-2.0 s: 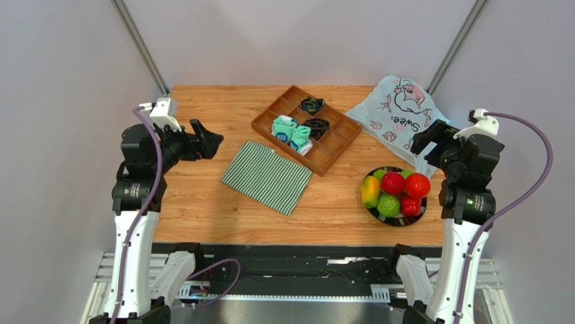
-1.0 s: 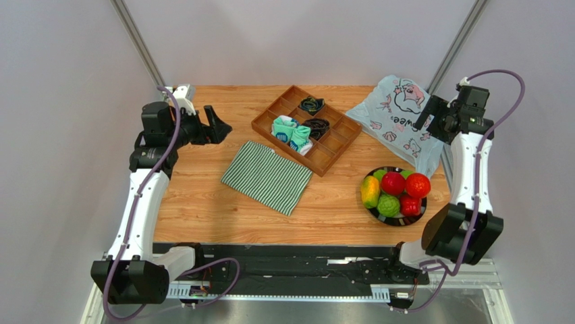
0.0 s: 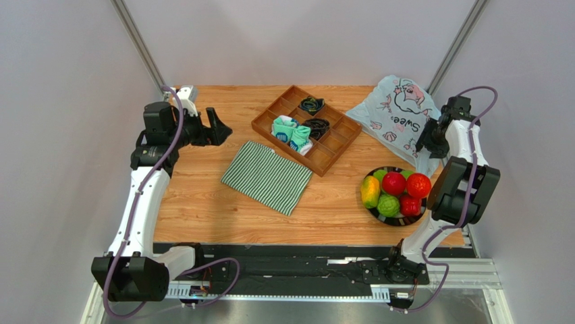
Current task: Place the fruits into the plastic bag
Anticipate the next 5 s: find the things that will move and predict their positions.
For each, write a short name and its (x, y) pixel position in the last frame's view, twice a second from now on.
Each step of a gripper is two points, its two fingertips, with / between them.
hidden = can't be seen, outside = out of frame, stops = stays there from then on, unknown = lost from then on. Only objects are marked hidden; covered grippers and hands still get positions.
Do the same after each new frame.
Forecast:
light blue printed plastic bag: (400, 118) (399, 116) (397, 112) (403, 108) (413, 99) (395, 110) (352, 130) (324, 136) (324, 131) (322, 134) (295, 152)
orange-red round fruit: (419, 186) (428, 189) (475, 234) (477, 236) hidden hidden hidden hidden hidden hidden hidden
robot's left gripper: (209, 129)/(231, 130) (209, 130)/(231, 130) (209, 130)/(231, 130) (211, 131)/(232, 132) (224, 127)/(240, 133) (243, 133)/(255, 146) (252, 150)/(263, 158) (263, 159)/(273, 168) (268, 165)/(281, 171) (278, 168)/(283, 171) (259, 167)/(259, 167)
robot's right gripper: (419, 150)/(431, 156) (422, 150)/(424, 151) (422, 142)/(422, 142) (431, 111)/(431, 111) (434, 78)/(434, 78) (425, 69)/(425, 69) (376, 87)/(376, 87) (348, 90)/(348, 90) (343, 89)/(343, 89) (344, 90)/(344, 90) (354, 125)/(355, 125)

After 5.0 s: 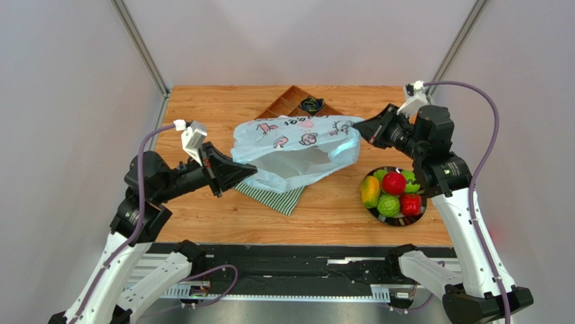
light blue printed plastic bag: (295, 151) (314, 177) (303, 179) (301, 177) (297, 176) (296, 176) (296, 176) (295, 174) (287, 174) (279, 196) (284, 198)
red apple: (394, 183) (394, 183) (394, 183) (393, 183) (393, 183) (393, 184) (375, 166) (312, 167) (276, 182) (265, 208) (251, 223)
robot's left gripper: (259, 167)/(259, 167) (270, 179)/(270, 179) (269, 177)/(269, 177) (268, 178)/(268, 178) (268, 177)/(268, 177) (268, 177)/(268, 177) (269, 175)/(269, 175) (273, 170)/(273, 170) (273, 168)/(273, 168) stops
robot's right gripper: (354, 125)/(355, 125) (360, 144)/(383, 149) (387, 158)/(416, 166) (384, 182)/(412, 187) (381, 179)/(407, 185) (383, 181)/(404, 185) (378, 168)/(399, 173) (303, 164)/(318, 155) (269, 187)/(283, 175) (260, 217)/(270, 197) (246, 233)/(258, 212)

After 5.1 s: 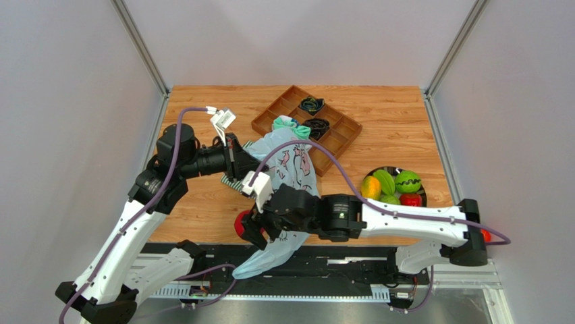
light blue printed plastic bag: (287, 196) (289, 189) (306, 181) (272, 184) (274, 189) (279, 189) (279, 190) (278, 190) (276, 190) (272, 191) (271, 194)
red apple: (249, 224) (292, 207) (323, 180) hidden hidden (315, 187) (312, 193) (308, 200) (306, 202) stops
robot's left gripper: (269, 167)/(269, 167) (267, 168)/(267, 168) (274, 183)/(274, 183) (274, 180)/(274, 180) (270, 174)/(270, 174) (271, 174)/(271, 174) (272, 174)/(272, 174) (269, 166)/(269, 166) (266, 159)/(266, 159) stops
robot's right gripper: (243, 234)/(256, 213) (282, 210)/(301, 195) (306, 179)/(328, 172) (286, 189)/(305, 182) (317, 191)/(337, 186) (311, 191)/(334, 187) (299, 192)/(324, 186) (302, 181)/(324, 171) (343, 149)/(373, 149) (417, 172)/(442, 191) (453, 214)/(464, 241)

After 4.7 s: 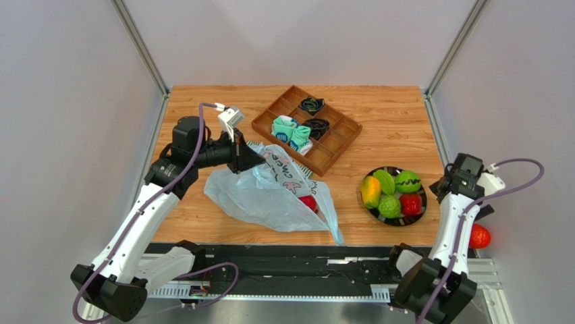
light blue printed plastic bag: (271, 193) (271, 194) (271, 195) (272, 197) (272, 197) (273, 198) (273, 199) (275, 200) (277, 202) (281, 203) (283, 203)
robot's right gripper: (442, 197)/(460, 222) (463, 217)/(472, 245) (463, 224)/(473, 249) (468, 215)/(482, 239) (468, 215)/(484, 237) (468, 221)/(486, 239) (470, 228)/(489, 241) (476, 232)/(488, 239) (466, 188)/(489, 208) (460, 214)/(482, 236) (459, 225)/(485, 244)

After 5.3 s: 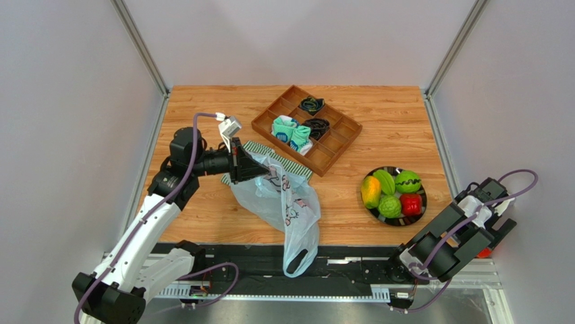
light blue printed plastic bag: (283, 203) (283, 203) (283, 203) (283, 203) (283, 203) (283, 203) (283, 203) (284, 196) (284, 188) stops
orange-red round fruit: (479, 245) (479, 244) (482, 237) (490, 222) hidden (328, 153) (257, 198) (274, 193) (297, 171) (288, 168) hidden
robot's left gripper: (269, 170)/(269, 170) (270, 170)/(270, 170) (270, 170)/(270, 170) (268, 169)/(268, 169) (268, 169)/(268, 169) (268, 168)/(268, 168) (265, 165)/(265, 165) (263, 164)/(263, 164) (267, 167)/(267, 167) (270, 169)/(270, 169) (264, 159)/(264, 159)
robot's right gripper: (466, 231)/(492, 249) (468, 233)/(492, 249) (470, 237)/(483, 245) (478, 205)/(495, 216) (434, 138)/(454, 145) (321, 158)/(333, 154) (254, 205)/(261, 191) (268, 205)/(280, 194) (300, 172)/(316, 165) (281, 180)/(297, 173) (316, 195)/(332, 189)

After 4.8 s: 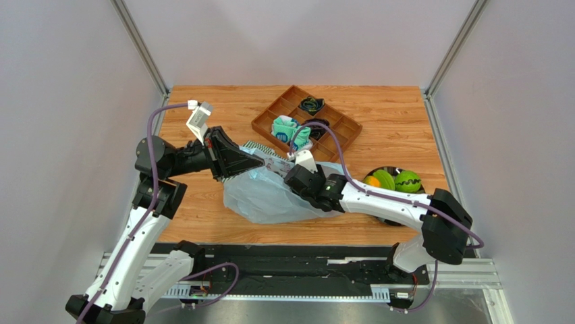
light blue printed plastic bag: (283, 188) (296, 189) (301, 192) (298, 188) stops
yellow-orange mango: (370, 191) (370, 191) (370, 191) hidden (370, 191) (370, 191) (370, 191) (370, 191) (371, 192) (346, 185) (303, 172)
robot's left gripper: (264, 159)/(264, 159) (267, 173)/(267, 173) (267, 186)/(267, 186) (268, 172)/(268, 172) (266, 159)/(266, 159) (262, 159)/(262, 159) stops
robot's right gripper: (302, 194)/(318, 188) (320, 198)/(335, 191) (302, 204)/(321, 193) (292, 204)/(309, 189) (325, 155)/(344, 146) (366, 172)/(388, 175) (365, 188)/(386, 192) (364, 187)/(382, 191) (364, 188)/(379, 191) (362, 186)/(376, 189) (318, 164)/(330, 159)

